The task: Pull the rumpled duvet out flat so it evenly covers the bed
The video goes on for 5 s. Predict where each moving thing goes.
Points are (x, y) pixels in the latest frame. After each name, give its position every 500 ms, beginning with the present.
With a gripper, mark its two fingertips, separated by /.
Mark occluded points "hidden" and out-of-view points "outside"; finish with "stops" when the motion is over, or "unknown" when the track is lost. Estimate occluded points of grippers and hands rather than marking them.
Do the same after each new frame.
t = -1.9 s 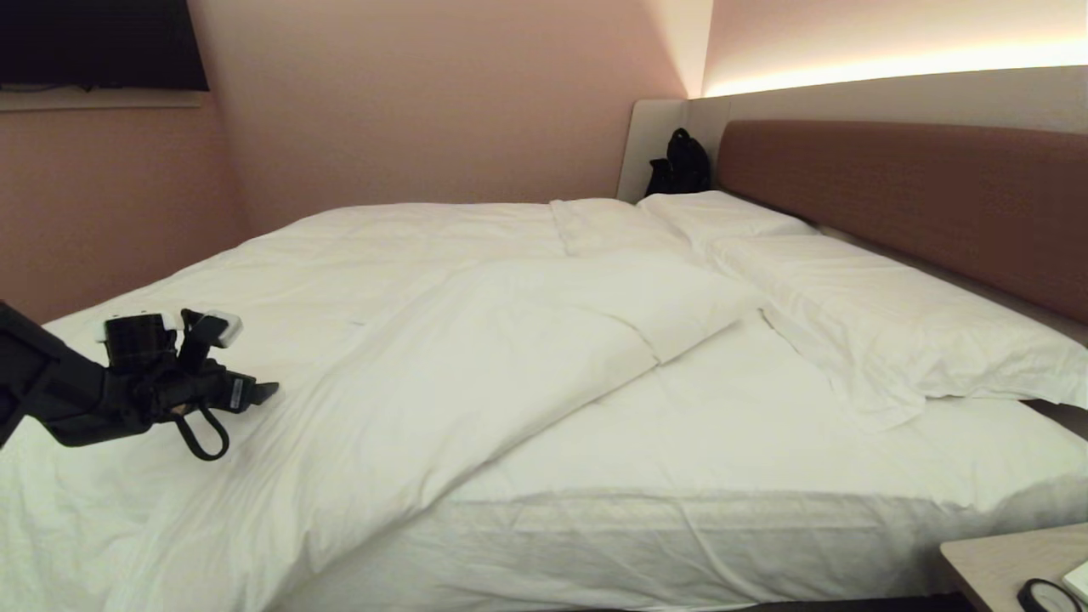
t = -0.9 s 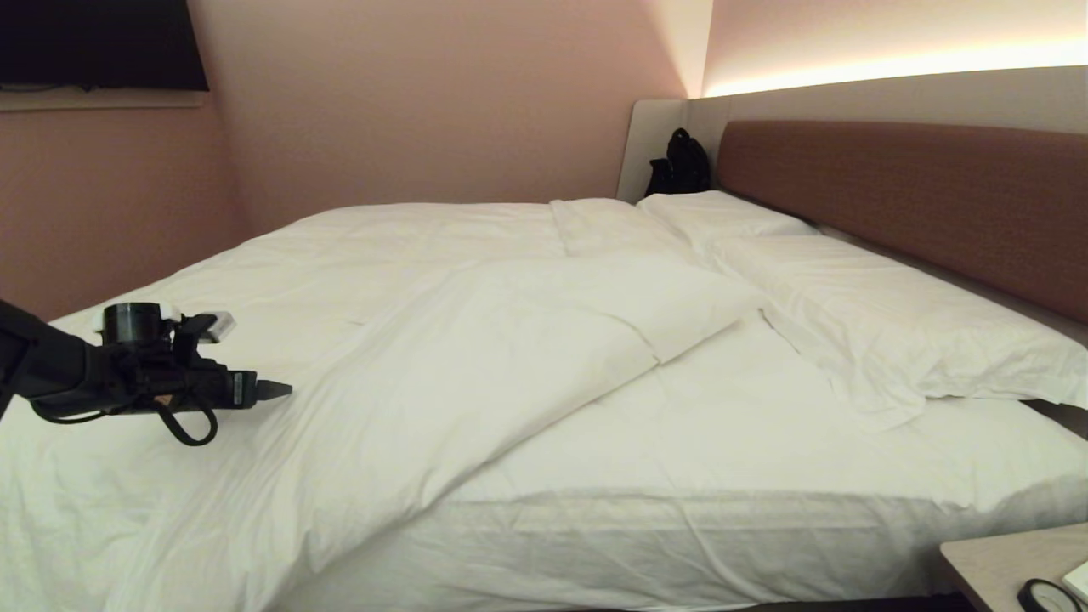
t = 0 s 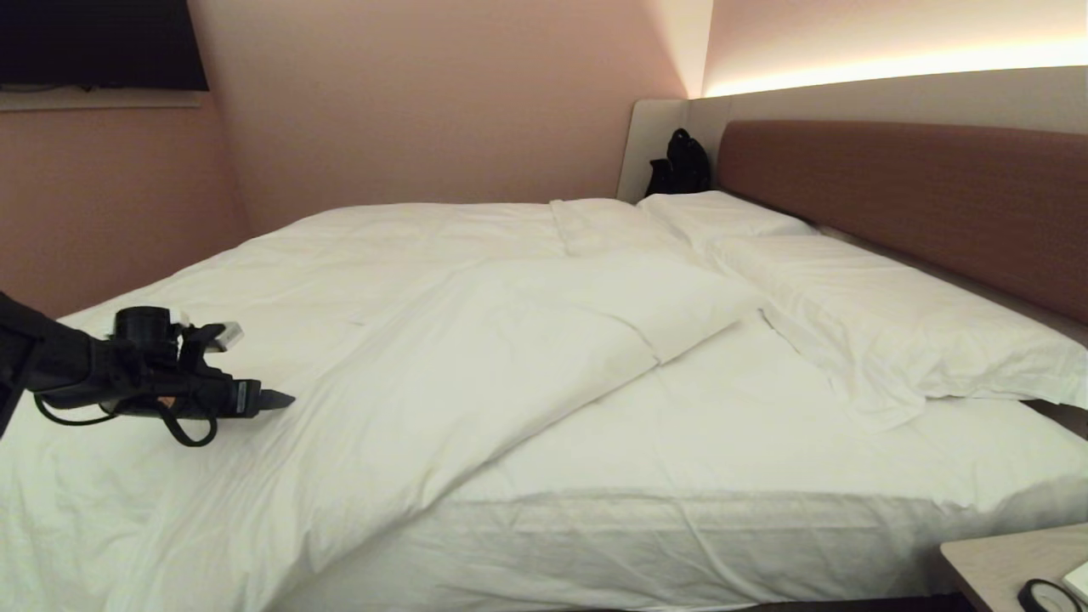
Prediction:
robot's left gripper: (247, 400)/(303, 399) (262, 405)/(315, 404) (289, 412)/(339, 411) (315, 416)/(359, 412) (319, 413)/(362, 409) (329, 414)/(349, 414) (337, 420)/(338, 420) (336, 442)/(338, 442) (356, 534)/(357, 535) outside outside

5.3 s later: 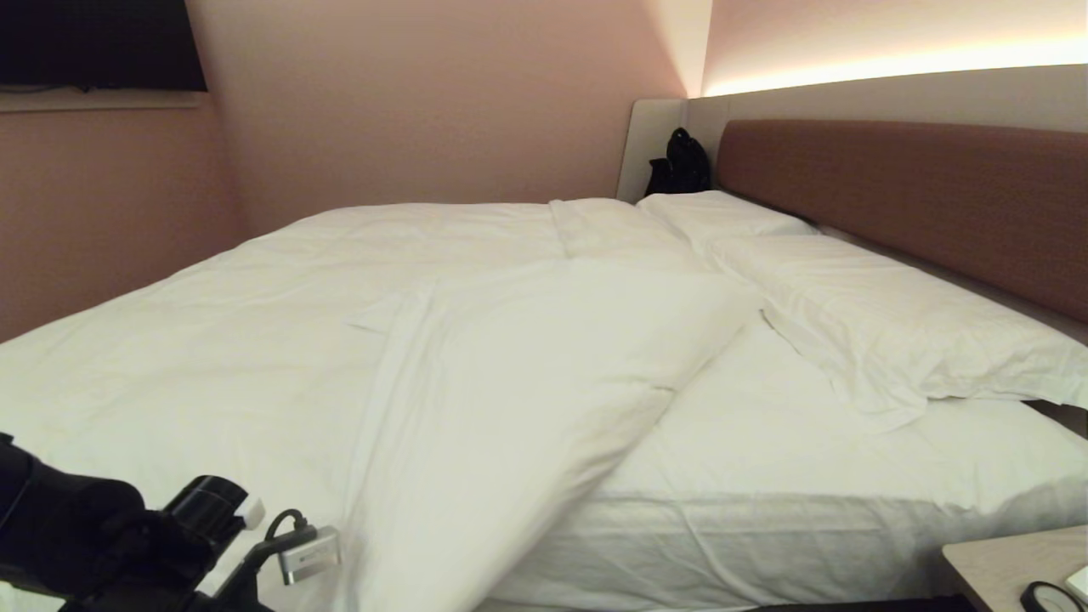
robot's left gripper: outside outside outside outside outside (331, 603)/outside (289, 486)/(353, 503) (320, 410)/(386, 409) (369, 321)/(404, 311) (408, 278)/(409, 278) (429, 292)/(430, 291)

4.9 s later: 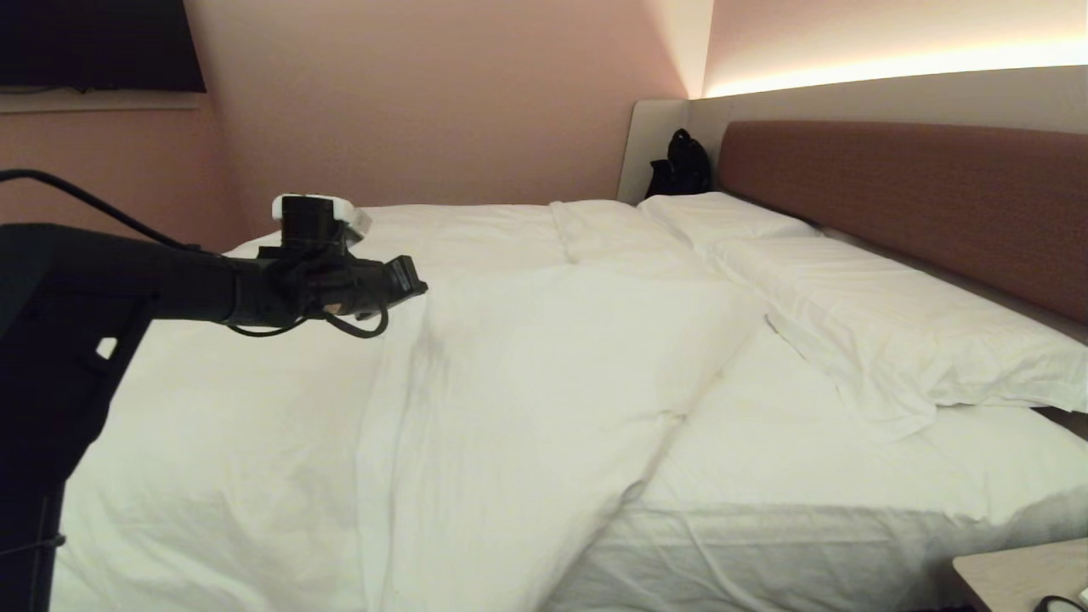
robot's left gripper: (427, 286)/(429, 285) (425, 319)/(442, 311) (384, 323)/(422, 308) (362, 343)/(410, 329) (386, 355)/(436, 344) (409, 355)/(458, 338) (422, 346)/(466, 318) (431, 352)/(473, 325) (467, 346)/(477, 341) (477, 346)/(479, 345) (513, 367)/(515, 366)

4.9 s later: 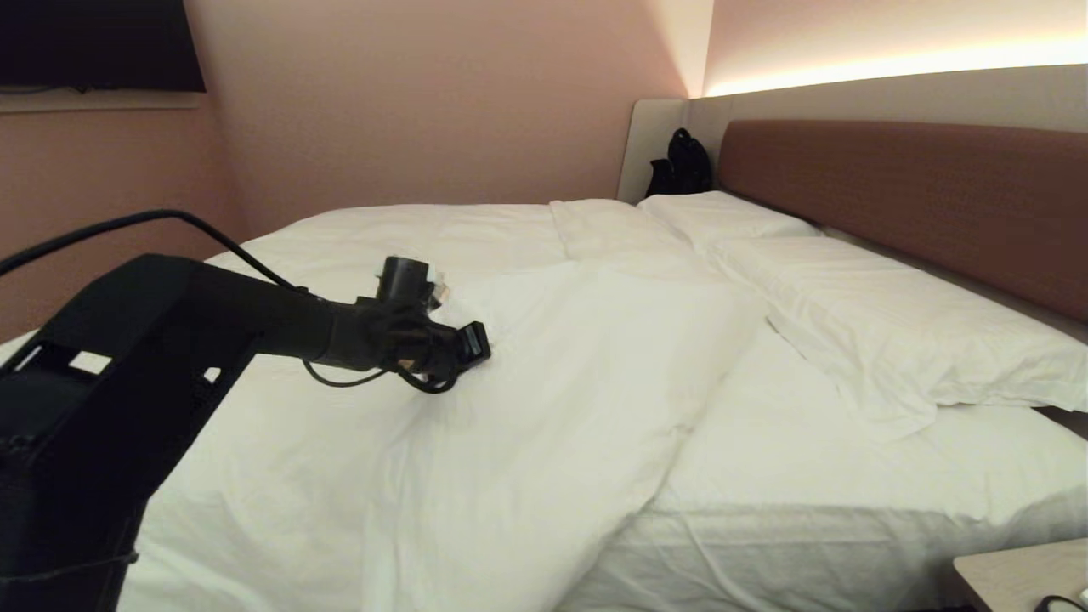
white duvet: (374, 406) (381, 408) (386, 410) (392, 412) (398, 413) (405, 415) (418, 418) (437, 420) stops
robot's left gripper: (496, 358)/(498, 357) (558, 385)/(561, 384) (591, 431)/(594, 430) (656, 537)/(660, 537) outside outside outside outside (599, 478)/(696, 476) (534, 414)/(602, 392) (469, 404)/(522, 422)

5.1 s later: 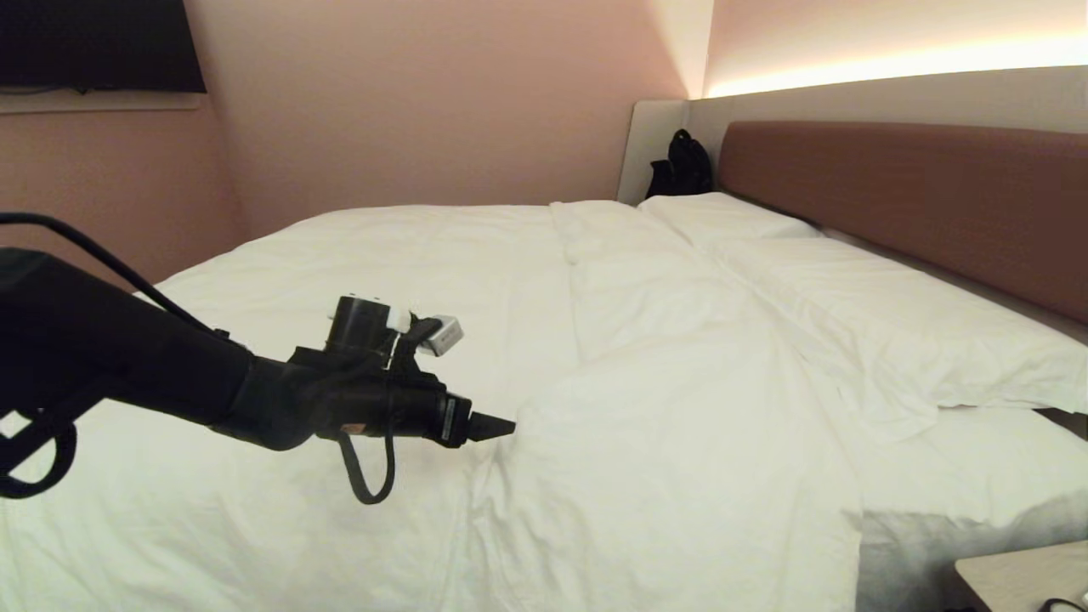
robot's left gripper: (466, 405)/(518, 424) (476, 417)/(523, 439) (499, 439)/(542, 470) (519, 458)/(561, 496) (549, 489)/(564, 505) (573, 530)/(575, 532) outside outside outside outside (562, 588)/(564, 590)

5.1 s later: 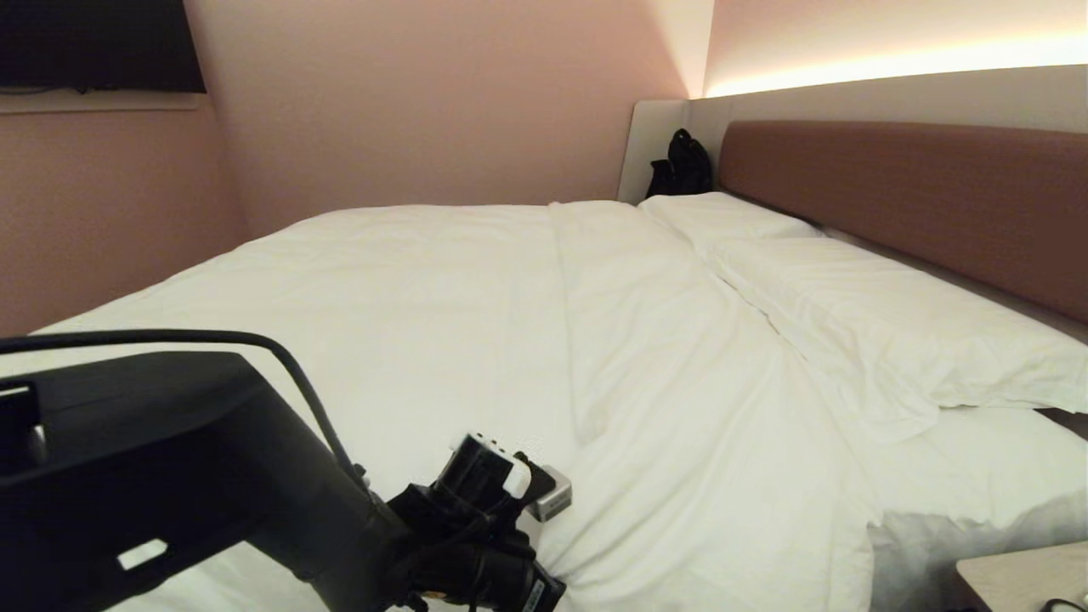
robot's left gripper: (563, 584)/(565, 586) (550, 578)/outside (510, 586)/outside (433, 509)/(510, 540) (369, 424)/(428, 430) (330, 361)/(333, 361) (233, 327)/(236, 327) outside outside outside outside

